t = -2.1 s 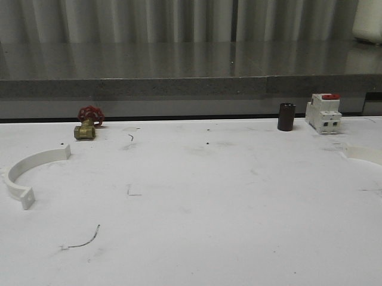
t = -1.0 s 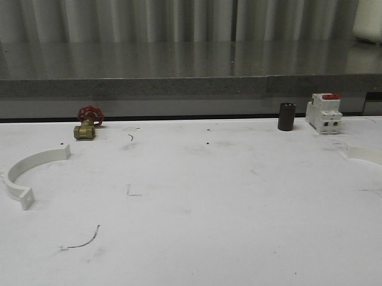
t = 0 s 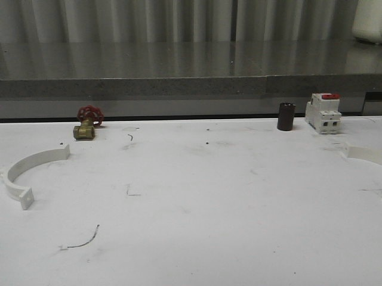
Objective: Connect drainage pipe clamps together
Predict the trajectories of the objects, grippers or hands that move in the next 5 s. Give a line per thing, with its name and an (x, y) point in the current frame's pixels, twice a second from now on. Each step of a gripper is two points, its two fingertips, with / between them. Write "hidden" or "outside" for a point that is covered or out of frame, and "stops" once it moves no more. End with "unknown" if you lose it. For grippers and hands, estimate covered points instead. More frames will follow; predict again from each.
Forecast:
white half-ring pipe clamp: (32, 174) (32, 174) (32, 174) (37, 171) (64, 156) (91, 141) (146, 130) (197, 144) (210, 170) (211, 175) (211, 175)
robot's left gripper: outside outside outside/(1, 130) outside/(23, 170) (7, 177)/(22, 178) (16, 171)/(26, 172) (123, 118)/(133, 119) (182, 151)/(193, 151) (183, 171)/(194, 171) (180, 172)/(200, 172) (180, 174)/(203, 174)

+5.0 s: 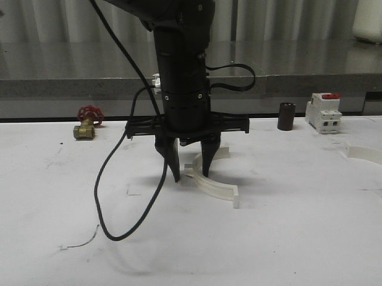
white half-ring pipe clamp: (378, 165) (378, 165) (378, 165) (378, 165) (378, 165) (378, 165) (378, 165) (378, 165) (378, 165) (365, 139) (352, 111)
robot's left gripper: (179, 174)/(202, 174) (167, 89)/(189, 93) outside outside outside stops

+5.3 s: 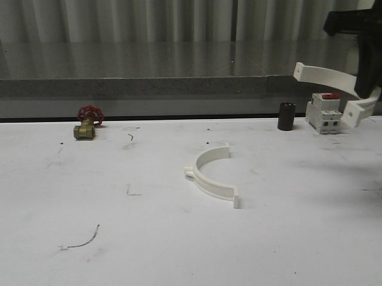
white half-ring pipe clamp: (343, 93) (314, 118) (285, 144) (261, 167) (257, 173) stops
robot's right gripper: (363, 92)/(380, 93) (291, 122)/(308, 124) (278, 156)/(294, 158) (274, 165)/(290, 166) (271, 172)/(286, 173) (269, 171)/(285, 172) (266, 171)/(285, 172) (267, 132)/(291, 133) (347, 41)/(370, 41) outside outside

